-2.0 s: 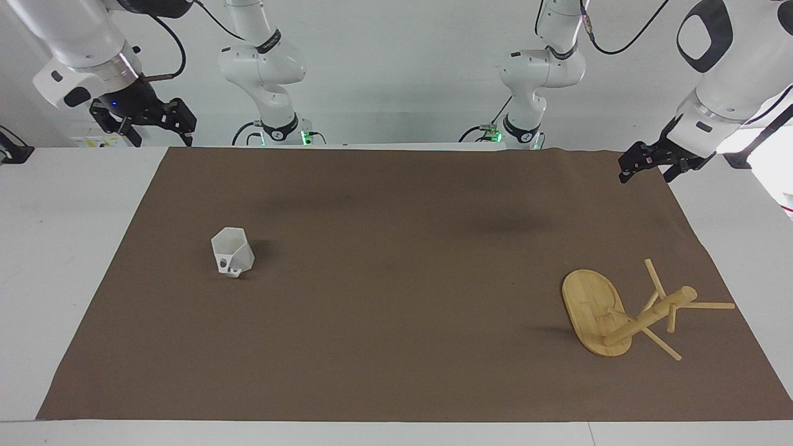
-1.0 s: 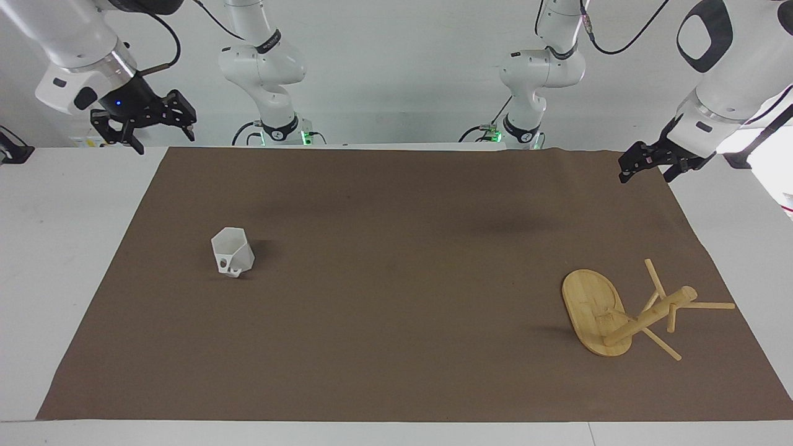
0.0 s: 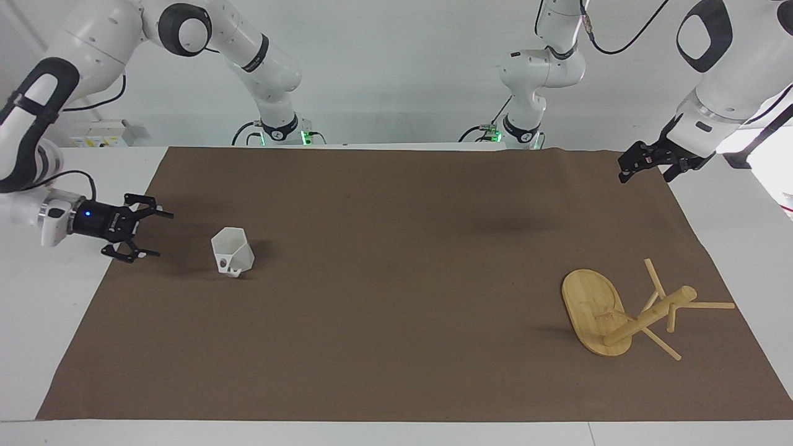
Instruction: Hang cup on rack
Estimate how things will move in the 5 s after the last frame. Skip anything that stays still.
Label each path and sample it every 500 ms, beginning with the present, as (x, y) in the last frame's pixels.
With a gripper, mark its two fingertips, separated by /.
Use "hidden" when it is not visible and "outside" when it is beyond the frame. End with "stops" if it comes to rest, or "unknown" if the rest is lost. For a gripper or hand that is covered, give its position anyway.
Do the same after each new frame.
white hexagonal cup: (233, 251) (233, 251) (233, 251) (233, 251) (233, 251) (233, 251) (233, 251) (238, 249) (257, 246) (332, 239) (401, 234)
robot's left gripper: (625, 179)/(666, 178) (625, 179)/(666, 178) (625, 179)/(666, 178) (625, 179)/(666, 178) (624, 178)/(666, 177) (623, 177)/(665, 175) (623, 176)/(664, 175) (623, 176)/(664, 175) (623, 176)/(664, 175) (624, 178)/(665, 176) (602, 190)/(644, 186)
robot's right gripper: (164, 255)/(176, 220) (208, 264)/(216, 233) (217, 265)/(225, 235) (219, 266)/(228, 237) (229, 271)/(238, 242) (231, 271)/(239, 241) (235, 269)/(244, 241) (250, 266)/(255, 241) (272, 262)/(274, 241) (353, 257)/(350, 234) (411, 253)/(407, 229)

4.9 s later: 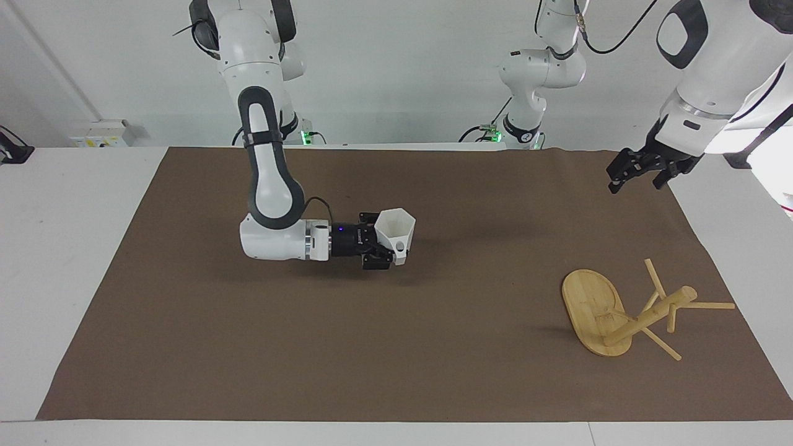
white hexagonal cup: (394, 234) (422, 234) (441, 233) (448, 232) (450, 232) (450, 232) (450, 232) (450, 232) (448, 235) stops
robot's left gripper: (618, 189)/(659, 185) (534, 189)/(576, 185) (494, 217)/(535, 212) (459, 229)/(498, 225) (456, 228)/(495, 224) (454, 228)/(484, 225) (457, 228)/(480, 225) (453, 227)/(470, 221) (460, 225)/(462, 225) stops
robot's right gripper: (409, 252)/(404, 228) (435, 255)/(434, 230) (449, 254)/(449, 229) (460, 250)/(461, 224) (459, 250)/(460, 225) (459, 251)/(460, 225) (458, 251)/(459, 226) (457, 251)/(459, 226) (455, 254)/(457, 229) (452, 258)/(454, 226) (403, 273)/(404, 242)

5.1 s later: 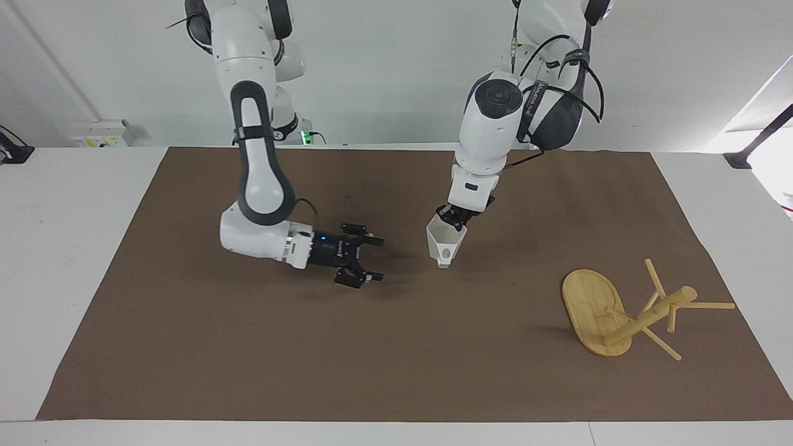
white hexagonal cup: (445, 239) (474, 259) (536, 285) (569, 291) (575, 296) (582, 300) (594, 303) (602, 305) (608, 318) stops
robot's left gripper: (458, 228)/(460, 228) (487, 247)/(489, 246) (547, 269)/(548, 268) (575, 274)/(576, 274) (585, 280)/(586, 279) (586, 284)/(586, 283) (598, 285)/(599, 284) (605, 286)/(605, 286) (619, 288)/(620, 284) (620, 273)/(631, 256) (634, 205)/(667, 191)
robot's right gripper: (381, 277)/(382, 245) (273, 272)/(277, 240) (221, 235)/(239, 199) (181, 196)/(220, 173) (140, 159)/(184, 159) (149, 159)/(191, 164) stops

